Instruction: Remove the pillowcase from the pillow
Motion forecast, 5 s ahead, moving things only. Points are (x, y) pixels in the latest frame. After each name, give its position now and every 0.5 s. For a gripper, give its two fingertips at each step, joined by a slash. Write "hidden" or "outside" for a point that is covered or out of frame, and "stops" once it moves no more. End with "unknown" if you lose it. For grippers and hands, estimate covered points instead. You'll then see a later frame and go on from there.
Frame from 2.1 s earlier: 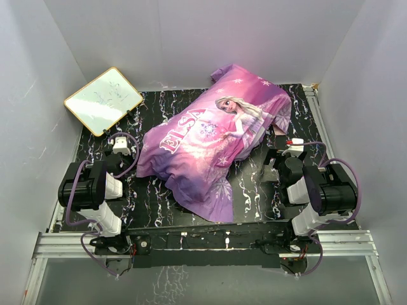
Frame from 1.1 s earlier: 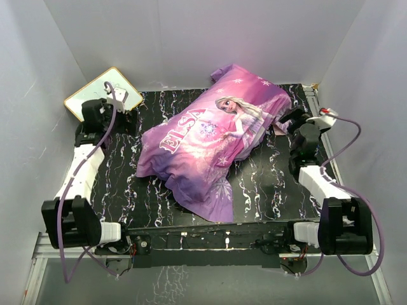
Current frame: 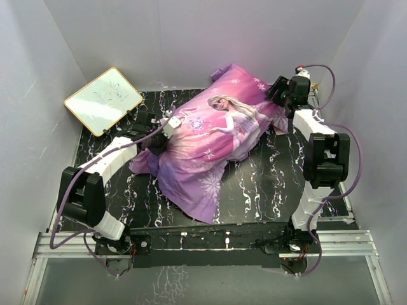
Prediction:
pink and purple pillowcase: (210, 137) (194, 135) (192, 136) (191, 136) (191, 136) (190, 134) (190, 134) (199, 138) (199, 159) (204, 170) (206, 169)
white pillow: (212, 130) (200, 130) (197, 132) (195, 131) (195, 131) (195, 130) (195, 130) (199, 138) (200, 166) (205, 168) (207, 163)
robot's left gripper: (163, 149)/(164, 150) (143, 126)/(144, 127) (127, 125)/(146, 137) (124, 169)/(141, 183) (123, 174)/(135, 181) (123, 174)/(124, 175) (124, 168)/(124, 168) (115, 136)/(115, 136) (93, 97)/(95, 98) (131, 111)/(135, 113) (114, 110)/(137, 119)
robot's right gripper: (266, 93)/(275, 97) (263, 130)/(265, 130) (254, 143)/(268, 147) (256, 147)/(277, 155) (245, 166)/(265, 172) (250, 168)/(270, 175) (261, 168)/(262, 168) (278, 141)/(280, 141) (301, 112)/(302, 112) (273, 118)/(276, 120) (242, 84)/(262, 89)

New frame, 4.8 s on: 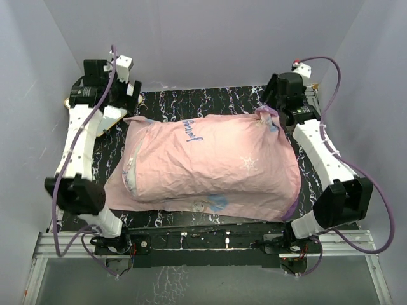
pink and purple pillowcase: (206, 168) (205, 170) (205, 170) (205, 170) (205, 171) (190, 144) (161, 115) (133, 101) (137, 98) (148, 101) (151, 101)
white pillow: (207, 162) (207, 165) (207, 165) (207, 165) (206, 165) (188, 139) (159, 115) (135, 107) (139, 110) (148, 115) (150, 116)
robot's left gripper: (116, 97)/(139, 104) (122, 147)/(141, 154) (121, 151)/(134, 156) (107, 151)/(120, 155) (126, 151)/(127, 151) (125, 74)/(126, 75) (133, 41)/(133, 41) (144, 35)/(145, 35) (179, 75)/(179, 75) (192, 79)/(192, 79) (191, 80)/(191, 81)
robot's right gripper: (264, 94)/(280, 101) (189, 112)/(210, 108) (194, 145)/(203, 141) (196, 147)/(204, 144) (197, 149)/(211, 144) (214, 165)/(229, 160) (186, 147)/(200, 143) (149, 134)/(167, 128) (188, 115)/(210, 104) (164, 128)/(183, 106) (147, 138)/(165, 111)

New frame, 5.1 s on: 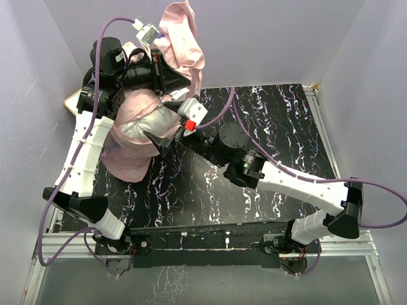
pink and purple pillowcase: (151, 101) (154, 95) (161, 90) (150, 94) (143, 99) (151, 104) (151, 119) (150, 133) (148, 137) stops
white pillow: (150, 116) (152, 109) (155, 105) (151, 107) (151, 112) (161, 117) (167, 128) (166, 145) (164, 151) (163, 155) (162, 156)
robot's left gripper: (190, 81)/(191, 81) (187, 78)/(188, 78) (181, 73)/(181, 73) (147, 63)/(147, 63) (130, 66)/(131, 66) (121, 61)/(122, 61) (154, 78)/(155, 79) (162, 92)/(163, 92) (161, 94)/(162, 95) stops
robot's right gripper: (143, 131)/(164, 104) (134, 127)/(155, 103) (142, 110)/(144, 108) (167, 109)/(169, 107) (187, 104)/(189, 103) (196, 136)/(197, 134) (191, 140)/(208, 124) (180, 93)/(205, 81) (182, 130)/(202, 118) (176, 140)/(197, 128) (176, 144)/(198, 132)

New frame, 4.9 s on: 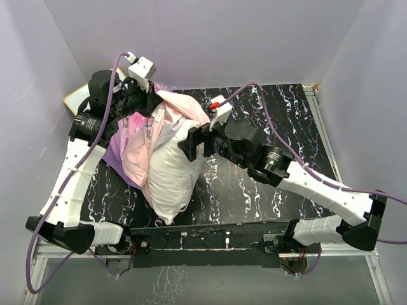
pink and purple pillowcase: (148, 140) (144, 139) (147, 134) (154, 133) (160, 134) (160, 133) (159, 130) (156, 113) (156, 105) (166, 108) (167, 119)
white pillow: (163, 156) (156, 156) (163, 151) (169, 132) (165, 116) (163, 109) (163, 107) (164, 94) (169, 80) (171, 76) (175, 85)
robot's left gripper: (162, 97)/(163, 98) (161, 97)/(161, 97) (144, 86)/(145, 86) (136, 84)/(157, 94) (98, 74)/(132, 100) (136, 101)/(158, 123) (143, 97)/(164, 113) (159, 96)/(161, 97) (159, 68)/(161, 69) (157, 43)/(159, 44) (157, 52)/(159, 53)
robot's right gripper: (178, 143)/(200, 131) (167, 143)/(169, 141) (182, 130)/(184, 128) (184, 94)/(187, 93) (177, 52)/(180, 52) (179, 47)/(182, 47) (178, 48)/(181, 48) (189, 52)/(192, 52) (224, 83)/(243, 78) (213, 100)/(230, 89) (159, 101)/(171, 73)

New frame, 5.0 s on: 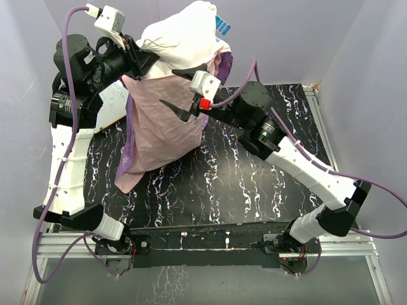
pink and purple pillowcase: (167, 119) (167, 119) (167, 121) (167, 122) (165, 126) (162, 134) (160, 145) (159, 157) (156, 162) (153, 164) (155, 165)
white pillow: (176, 85) (176, 85) (175, 86) (175, 87) (175, 89) (175, 90) (173, 96) (167, 107) (168, 112) (173, 115) (178, 120)
robot's left gripper: (157, 53)/(159, 53) (157, 53)/(159, 54) (156, 55)/(158, 56) (157, 58)/(159, 59) (156, 59)/(158, 60) (155, 58)/(157, 59) (152, 56)/(154, 58) (145, 65)/(147, 67) (146, 67)/(148, 68) (152, 71)/(154, 73) (161, 78)/(163, 80)
robot's right gripper: (159, 99)/(170, 72) (153, 116)/(155, 107) (152, 114)/(158, 95) (148, 94)/(155, 77) (157, 111)/(159, 106) (165, 142)/(166, 139) (174, 142)/(184, 126) (213, 74)/(226, 69) (212, 100)/(219, 101) (211, 136)/(223, 136) (237, 90)/(259, 64)

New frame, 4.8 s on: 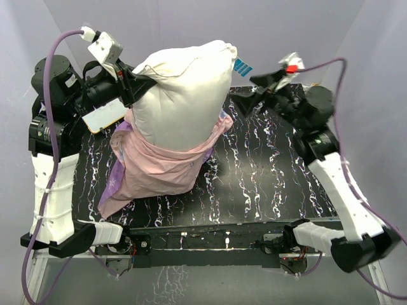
pink and purple pillowcase: (155, 165) (157, 167) (151, 166) (132, 150) (131, 139) (156, 126) (159, 118) (161, 116) (161, 115) (161, 113) (148, 124)
white pillow: (175, 116) (184, 127) (191, 139) (183, 135) (181, 128) (200, 121) (208, 119) (209, 118) (208, 115) (209, 110) (199, 117)
robot's left gripper: (155, 76)/(157, 78) (174, 89)/(176, 91) (198, 104)/(199, 106) (197, 114)/(198, 116) (195, 109)/(196, 111) (144, 83)/(163, 102) (87, 95)/(106, 110) (101, 99)/(114, 118) (106, 93)/(113, 105) (102, 103)/(103, 104) (77, 99)/(78, 100)
robot's right gripper: (229, 94)/(249, 79) (222, 97)/(235, 68) (207, 113)/(211, 80) (195, 137)/(199, 108) (187, 122)/(192, 106) (239, 111)/(241, 110) (241, 108)/(243, 106) (239, 111)/(241, 109) (236, 108)/(238, 106) (247, 90)/(249, 89) (256, 85)/(259, 85)

